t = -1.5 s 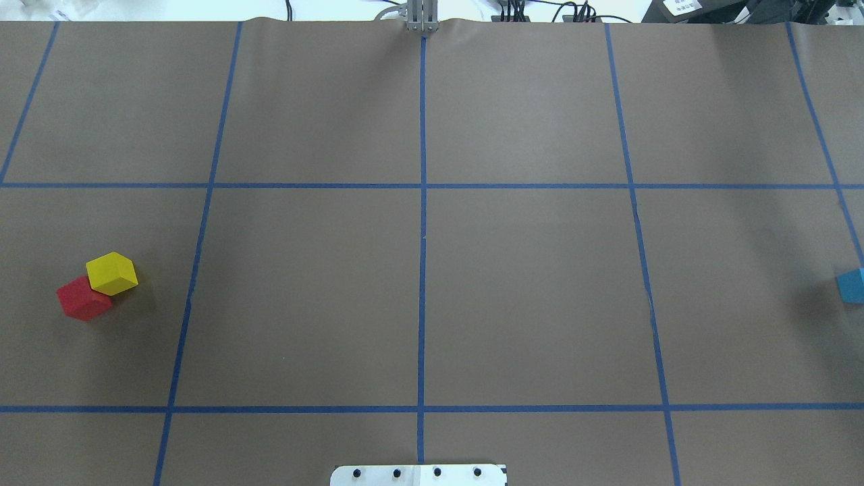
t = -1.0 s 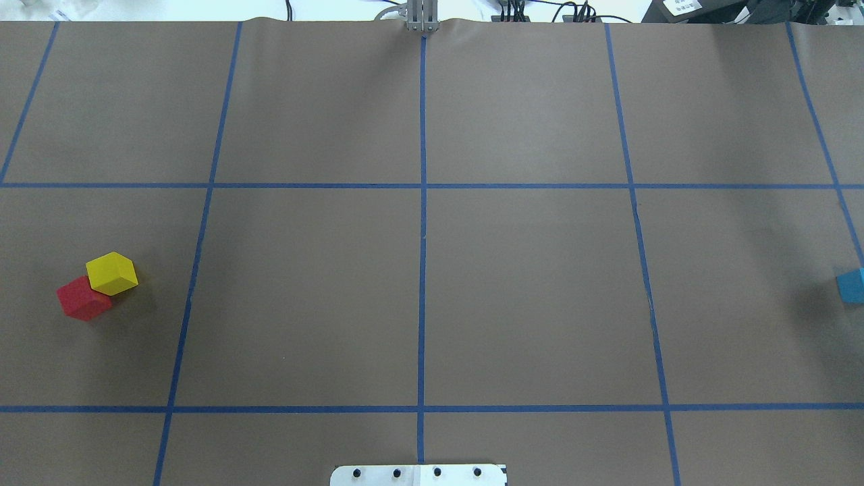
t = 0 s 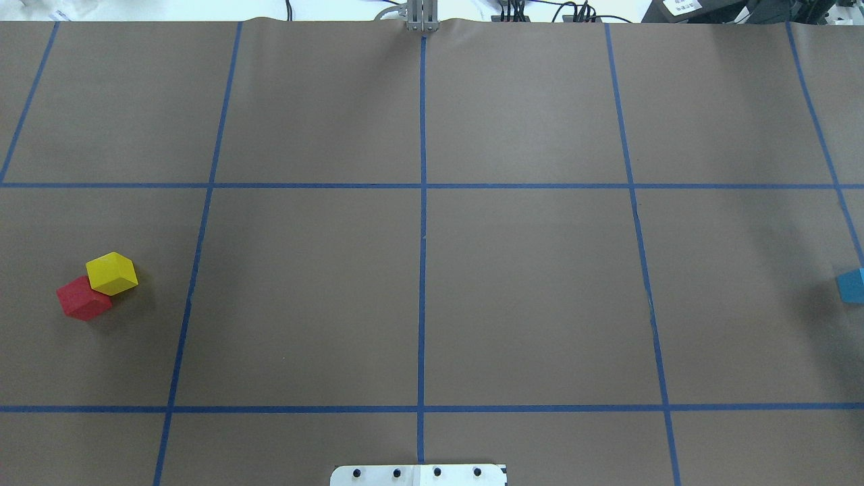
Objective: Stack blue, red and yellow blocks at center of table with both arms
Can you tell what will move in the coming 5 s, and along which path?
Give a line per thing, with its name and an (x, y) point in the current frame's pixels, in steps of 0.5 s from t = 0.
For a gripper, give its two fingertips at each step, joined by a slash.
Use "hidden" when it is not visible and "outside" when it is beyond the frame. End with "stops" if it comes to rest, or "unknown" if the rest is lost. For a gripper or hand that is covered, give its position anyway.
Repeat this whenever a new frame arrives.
blue block: (853, 285) (853, 285) (853, 285) (853, 285) (853, 285) (853, 286) (853, 286) (851, 283) (834, 255) (767, 206) (642, 208)
robot's right gripper: outside outside outside outside (852, 267)/outside (842, 276)/outside (849, 293)/outside (850, 296)/outside (842, 271)/outside (727, 189)/(759, 187) (540, 182)/(569, 176)

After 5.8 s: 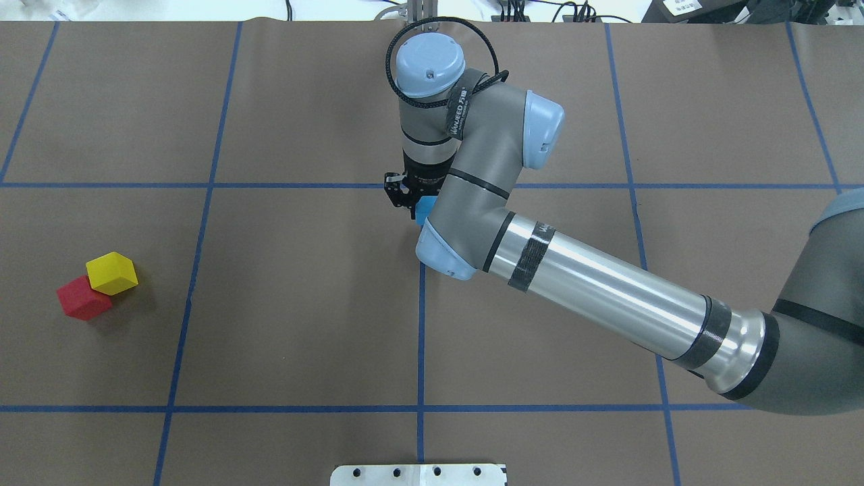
blue block: (429, 212) (422, 220) (419, 226) (419, 232) stops
robot's left gripper: outside outside outside outside outside outside/(15, 240) (16, 248)/(54, 276) (42, 262)/(77, 293) (52, 275)/(85, 306) (62, 279)/(94, 310) (65, 284)/(96, 315)
robot's right gripper: (417, 217)/(446, 217) (406, 229)/(435, 231) (397, 233)/(436, 235) (412, 179)/(465, 186) (558, 122)/(611, 120) (661, 117)/(712, 107) (672, 123)/(722, 113) (673, 125)/(724, 116) stops

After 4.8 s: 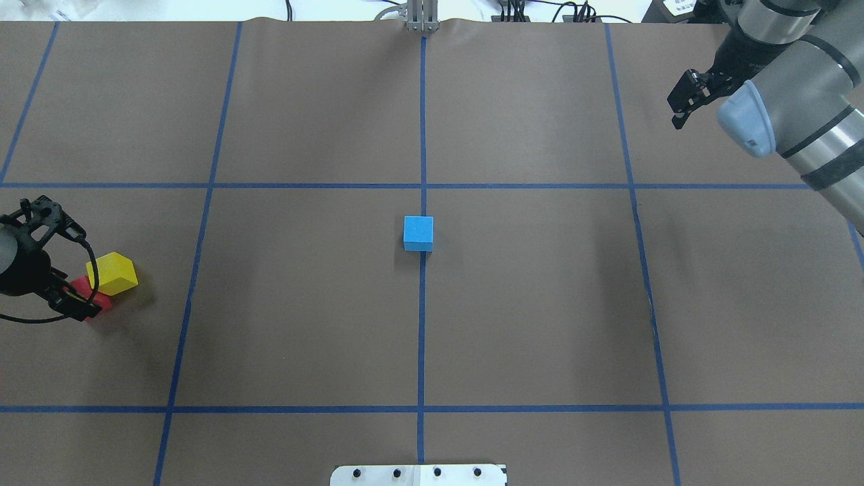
red block: (89, 297) (89, 297) (94, 288) (107, 263) (121, 238) (205, 206) (324, 209) (420, 212) stops
robot's left gripper: (64, 282)/(96, 312) (66, 285)/(97, 315) (72, 292)/(96, 315) (57, 297)/(76, 315) (74, 253)/(102, 267) (201, 181)/(236, 185) (354, 183)/(386, 180) (408, 218)/(438, 216) stops

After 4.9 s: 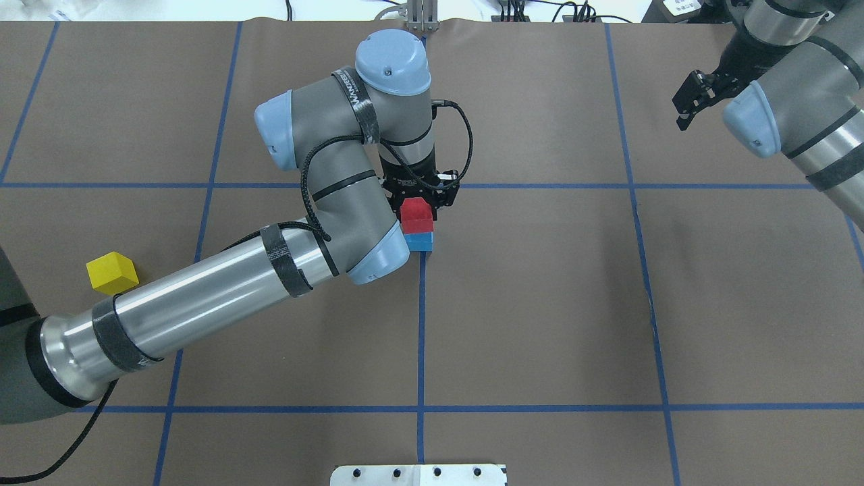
robot's left gripper: (403, 218)/(432, 217) (393, 214)/(436, 211) (384, 207)/(439, 204) (250, 194)/(312, 195) (96, 206)/(159, 211) (66, 238)/(122, 228) (84, 259)/(138, 246) (86, 271)/(140, 259) (74, 278)/(129, 269) (73, 278)/(129, 270) (81, 279)/(133, 271)

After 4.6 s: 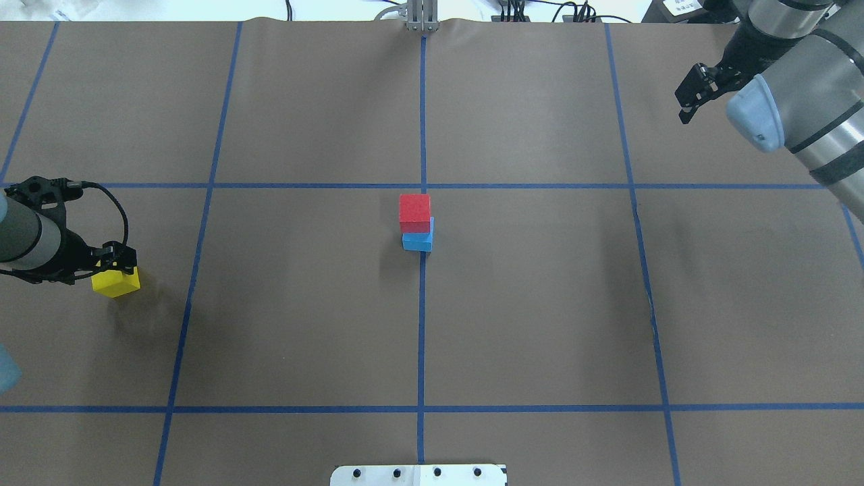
yellow block: (116, 277) (113, 272) (110, 268) (136, 244) (235, 172) (361, 152) (399, 166) (413, 182) (409, 187) (410, 194) (414, 203)
robot's left gripper: (75, 278)/(130, 269) (84, 279)/(134, 272) (101, 279)/(132, 275) (99, 250)/(135, 247) (215, 173)/(252, 170) (352, 152)/(386, 148) (391, 167)/(423, 164) (398, 183)/(430, 181) (393, 189)/(424, 186) (396, 197)/(427, 195) (399, 204)/(431, 202)
robot's right gripper: (682, 122)/(734, 115) (682, 122)/(734, 115) (682, 121)/(734, 114) (682, 119)/(734, 111) (684, 116)/(735, 109) (691, 108)/(743, 100) (740, 100)/(790, 92) (834, 72)/outside (859, 67)/outside stops

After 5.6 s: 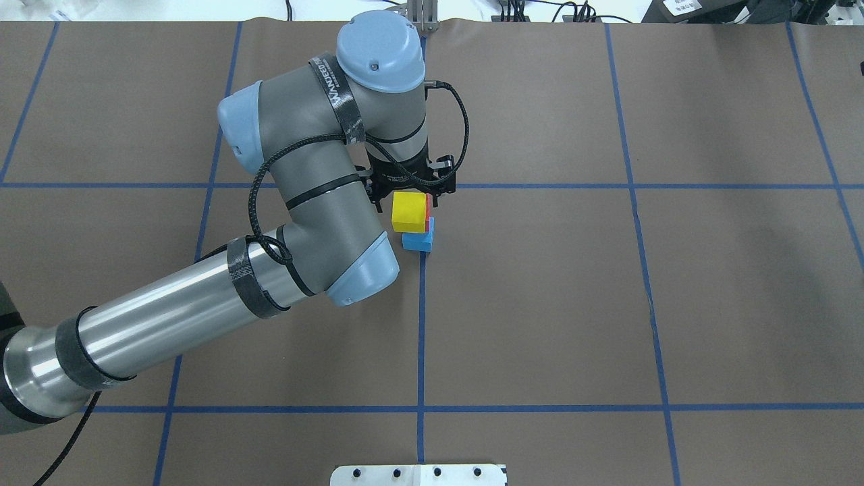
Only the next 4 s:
robot's left gripper: (385, 207)/(431, 203) (374, 205)/(432, 199) (232, 165)/(297, 170) outside/(37, 132) outside outside outside outside outside
robot's right gripper: (862, 73)/outside outside outside outside outside outside outside outside outside

